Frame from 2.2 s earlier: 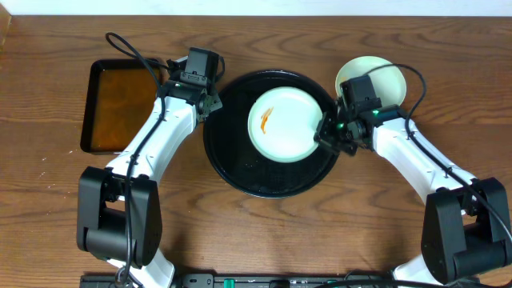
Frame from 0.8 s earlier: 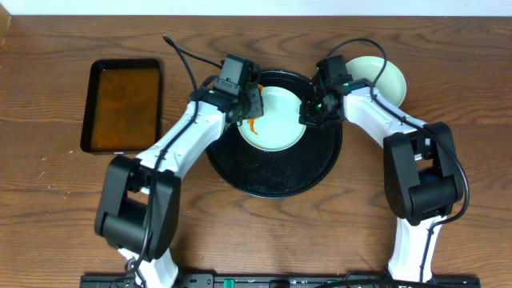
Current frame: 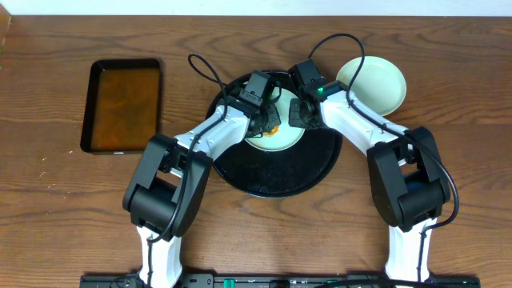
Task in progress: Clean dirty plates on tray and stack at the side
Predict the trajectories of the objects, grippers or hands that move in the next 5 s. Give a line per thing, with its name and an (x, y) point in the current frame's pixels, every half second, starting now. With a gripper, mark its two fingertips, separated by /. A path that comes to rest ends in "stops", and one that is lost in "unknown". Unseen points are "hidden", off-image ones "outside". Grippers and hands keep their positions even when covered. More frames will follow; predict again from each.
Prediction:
green and orange sponge: (270, 119) (249, 118) (254, 104) (252, 110) (247, 109) (251, 102) (258, 110) (246, 104) (244, 102) (255, 116) (250, 117)
robot's left gripper: (265, 121)/(267, 121) (239, 117)/(240, 116) (257, 98)/(258, 97) (254, 113)/(255, 112) (233, 98)/(235, 98) (250, 95)/(252, 95) (252, 111)/(254, 111) (237, 105)/(238, 104) (236, 91)/(238, 91) (252, 120)/(254, 119) (237, 121)/(238, 120)

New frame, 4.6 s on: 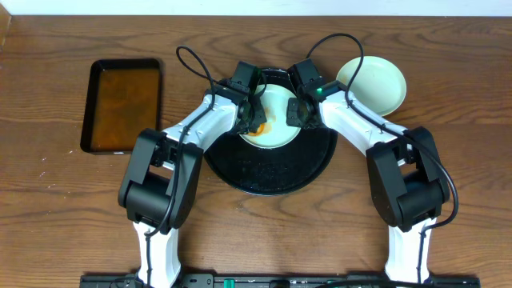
pale green plate with orange sauce: (268, 116) (268, 116) (268, 116) (268, 116) (266, 116) (265, 115) (265, 115) (266, 115) (266, 115) (272, 105) (280, 98)
green and orange sponge: (257, 119) (248, 117) (262, 113) (257, 111) (234, 103) (213, 95) (213, 99) stops
robot's left gripper: (251, 123)/(252, 123) (235, 113)/(236, 113) (256, 103)/(258, 103) (259, 113)/(260, 113) (234, 102)/(235, 101) (201, 80)/(203, 80) (200, 90)/(202, 89) stops
robot's right gripper: (302, 119)/(302, 119) (302, 119)/(302, 119) (302, 119)/(302, 119) (302, 119)/(302, 119) (299, 119)/(299, 119) (300, 118)/(300, 118) (314, 86)/(315, 86) (293, 109)/(308, 108) (297, 111)/(297, 111) (305, 95)/(305, 95) (310, 78)/(310, 78)

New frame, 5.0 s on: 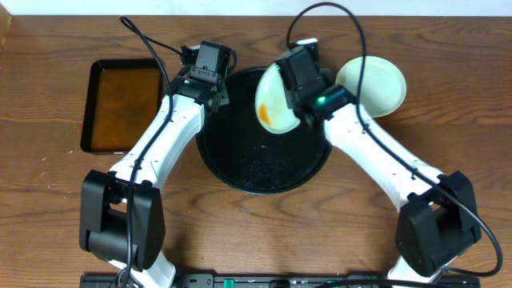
pale green plate with orange sauce: (280, 98) (289, 120) (289, 120) (290, 120) (290, 120) (290, 120) (289, 120) (288, 120) (302, 115) (315, 113) (315, 115)
robot's right gripper: (310, 78)/(310, 78) (314, 75)/(315, 75) (319, 94)/(324, 94) (309, 123)/(315, 123) (313, 111)/(324, 112) (316, 122)/(327, 124) (315, 129)/(325, 131) (321, 126)/(321, 126) (342, 114)/(342, 114) (352, 115)/(352, 115) (339, 119)/(372, 124)

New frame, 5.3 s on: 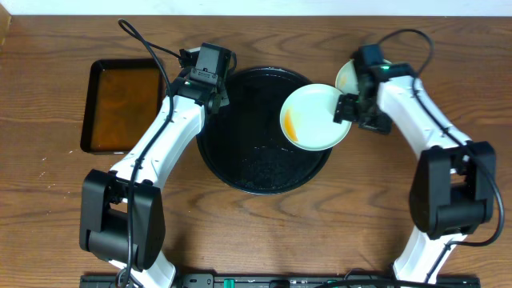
pale green plate with orange sauce: (315, 117) (315, 117) (315, 117) (315, 117) (315, 117) (316, 115) (319, 113) (327, 103) (304, 93) (304, 82) (338, 71)
robot's right gripper: (342, 120)/(373, 129) (341, 115)/(360, 127) (337, 117)/(349, 127) (337, 114)/(348, 125) (336, 114)/(343, 123) (326, 116)/(332, 122) (334, 116)/(336, 117) (352, 95)/(355, 96) (319, 86)/(323, 85) (305, 77)/(308, 75) (319, 78)/(323, 77)

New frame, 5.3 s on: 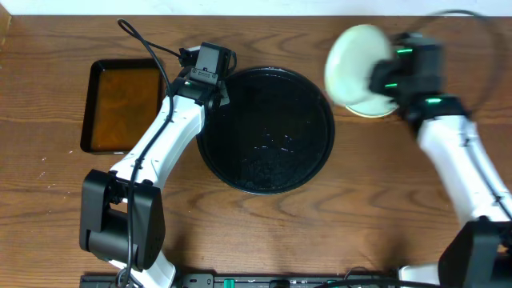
pale green plate with orange sauce: (359, 65) (400, 73) (378, 81) (369, 84) stops
green and orange sponge: (213, 102) (213, 102) (213, 102) (213, 102) hidden hidden (124, 110) stops
robot's left gripper: (200, 91)/(202, 90) (200, 90)/(202, 89) (200, 90)/(202, 89) (200, 83)/(202, 83) (124, 80)/(126, 79) (118, 104)/(135, 90) (92, 91)/(115, 71) (85, 93)/(110, 69) stops
robot's right gripper: (383, 67)/(386, 68) (416, 82)/(418, 84) (395, 87)/(410, 101) (338, 86)/(364, 91) (273, 103)/(307, 93) (265, 108)/(300, 98) (268, 112)/(302, 102) (354, 94)/(410, 89) (454, 149)/outside (444, 197)/(510, 196) (433, 211)/(496, 212)

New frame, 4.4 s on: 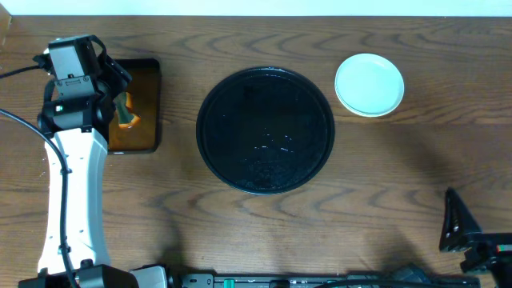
robot's left gripper: (85, 93)/(111, 69) (85, 93)/(111, 69) (85, 93)/(111, 69) (84, 93)/(111, 69) (84, 93)/(111, 69) (84, 93)/(111, 68) (84, 93)/(111, 69) (84, 93)/(111, 69) (94, 133)/(122, 111) (121, 145)/(152, 133) (138, 172)/(168, 166)
robot's right gripper: (448, 186)/outside (435, 225)/(498, 226) (417, 167)/(474, 173) (414, 150)/(467, 159) (402, 158)/(450, 167) (389, 162)/(435, 164) stops

